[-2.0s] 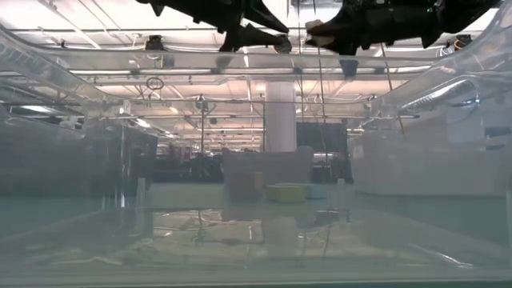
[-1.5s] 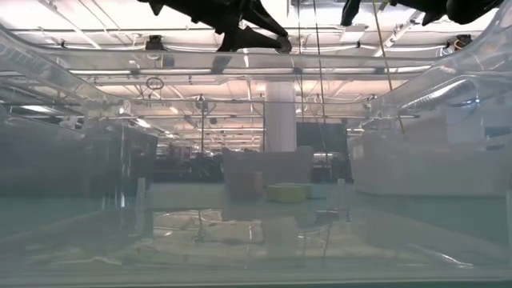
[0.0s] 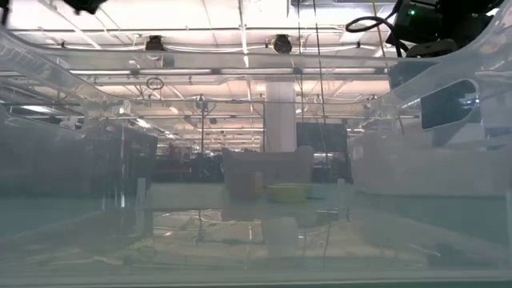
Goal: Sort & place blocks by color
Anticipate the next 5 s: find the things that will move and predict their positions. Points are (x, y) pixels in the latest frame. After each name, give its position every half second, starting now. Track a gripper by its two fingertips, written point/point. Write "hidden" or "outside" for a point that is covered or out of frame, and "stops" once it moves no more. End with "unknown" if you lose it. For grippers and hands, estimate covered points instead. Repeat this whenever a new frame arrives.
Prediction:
robot's left gripper: outside outside outside outside outside outside outside/(27, 62) outside outside outside outside
robot's right gripper: (428, 127)/(439, 142) (427, 126)/(436, 141) (424, 125)/(432, 141) (423, 125)/(431, 140) (418, 129)/(426, 142) (416, 129)/(425, 142) (409, 126)/(418, 139) (368, 98)/(372, 116) (344, 54)/(337, 73) outside outside

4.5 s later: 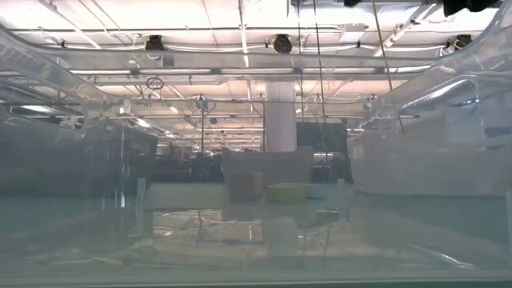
clear plastic bin: (256, 164) (256, 164) (256, 164) (256, 159) (256, 152) (256, 147) stops
robot's left gripper: outside outside outside outside (170, 71)/(190, 4) outside (272, 65)/outside (280, 76)/(300, 39) (261, 17)/outside (251, 29)/(260, 8) (249, 31)/(258, 10)
robot's right gripper: outside outside outside outside outside/(308, 11) outside/(312, 26) (336, 25)/(328, 58) (354, 114)/(367, 120) (378, 158)/(396, 158) (389, 177)/(406, 175) (400, 184)/(406, 182)

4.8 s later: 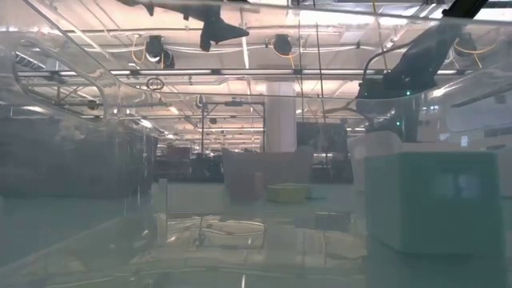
flat orange block: hidden hidden (338, 36) (337, 28) (336, 22) hidden hidden hidden hidden hidden hidden
orange cube block: (246, 186) (246, 186) (246, 186) (246, 186) (246, 186) (246, 186) (246, 186) (246, 186) (246, 186) (266, 128) (287, 70)
robot's left gripper: (249, 32)/(258, 11) (249, 31)/(258, 9) (252, 26)/(260, 0) (263, 8)/outside (264, 10)/outside (257, 67)/(279, 28) (234, 138)/(266, 110) (219, 177)/(254, 159) (223, 194)/(257, 179) (241, 186)/(257, 178) (285, 109)/(296, 96)
robot's right gripper: (398, 186)/(409, 184) (389, 162)/(396, 162) (333, 48)/(334, 56) outside (394, 85)/(395, 96) (453, 128)/(454, 134) (438, 120)/(443, 134) (417, 111)/(421, 127) (404, 104)/(409, 122) (403, 103)/(408, 121) (393, 96)/(395, 114)

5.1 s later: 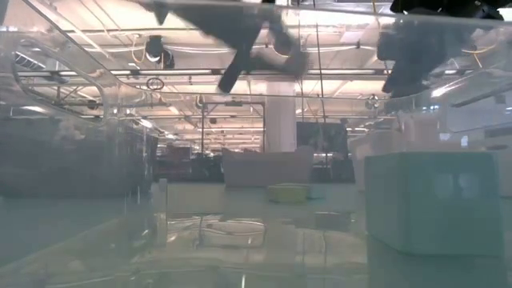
orange cube block: (291, 58) hidden hidden hidden hidden hidden (362, 62) (446, 110) hidden hidden hidden
robot's left gripper: (296, 77)/(305, 62) outside (303, 1)/outside (304, 1)/outside (301, 24)/outside (281, 68)/(305, 20) (282, 67)/(306, 17) (265, 89)/(293, 43) (273, 101)/(283, 79) (297, 127)/(291, 135) (298, 169)/(290, 176)
robot's right gripper: (386, 90)/(386, 109) (336, 11)/(333, 39) outside/(301, 16) outside outside outside (332, 18)/(330, 33) (431, 113)/(432, 123) (447, 121)/(448, 138) (418, 105)/(427, 134) (397, 95)/(409, 126)

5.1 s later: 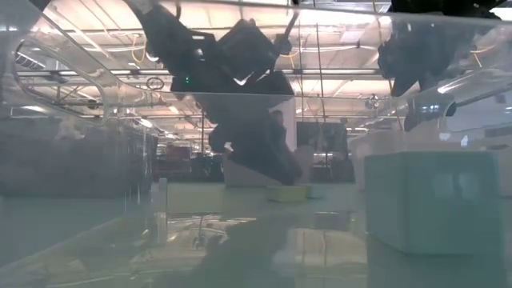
clear plastic bin: (256, 147) (256, 147) (256, 147) (256, 147) (256, 147) (256, 147) (256, 147) (256, 147) (256, 148) (253, 158) (253, 158)
teal block: (433, 202) (433, 202) (433, 202) (433, 202) (433, 202) (433, 202) (433, 202) (433, 202) (430, 201) (391, 191) (381, 210)
blue block: (306, 190) (307, 174) (309, 149) (296, 71) (280, 5) hidden hidden hidden hidden hidden hidden
robot's left gripper: (300, 174)/(292, 179) (298, 188)/(292, 191) (294, 187)/(294, 187) (295, 74)/(299, 68) outside outside outside outside outside outside outside
robot's right gripper: (396, 96)/(408, 127) (394, 98)/(406, 127) (395, 98)/(405, 127) (387, 105)/(398, 129) (357, 81)/(367, 109) (350, 73)/(360, 103) (346, 57)/(352, 92) (343, 6)/(344, 57) outside/(366, 34) outside/(372, 27) outside/(374, 32)

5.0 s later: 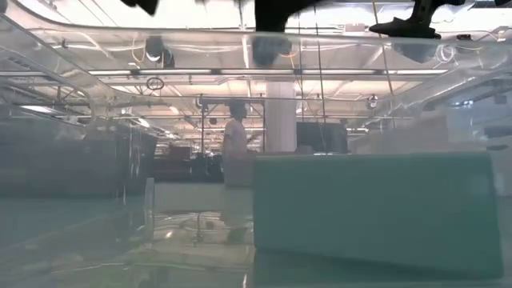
yellow-green block: hidden hidden hidden hidden hidden (298, 109) hidden hidden (242, 4) hidden hidden
robot's left gripper: outside (291, 133)/(297, 115) (282, 159)/(283, 155) (283, 190)/(289, 193) (275, 203)/(278, 205) (307, 84)/(315, 75) outside outside (234, 33)/(242, 20) (101, 104)/(110, 104) (74, 142)/(84, 144)
robot's right gripper: outside/(374, 31) (403, 4)/(387, 65) (398, 13)/(381, 69) (399, 18)/(383, 73) (399, 20)/(384, 74) (401, 22)/(385, 75) (372, 36)/(368, 77) (357, 35)/(360, 73) (352, 23)/(354, 64) (344, 31)/(352, 66) (340, 33)/(352, 68)

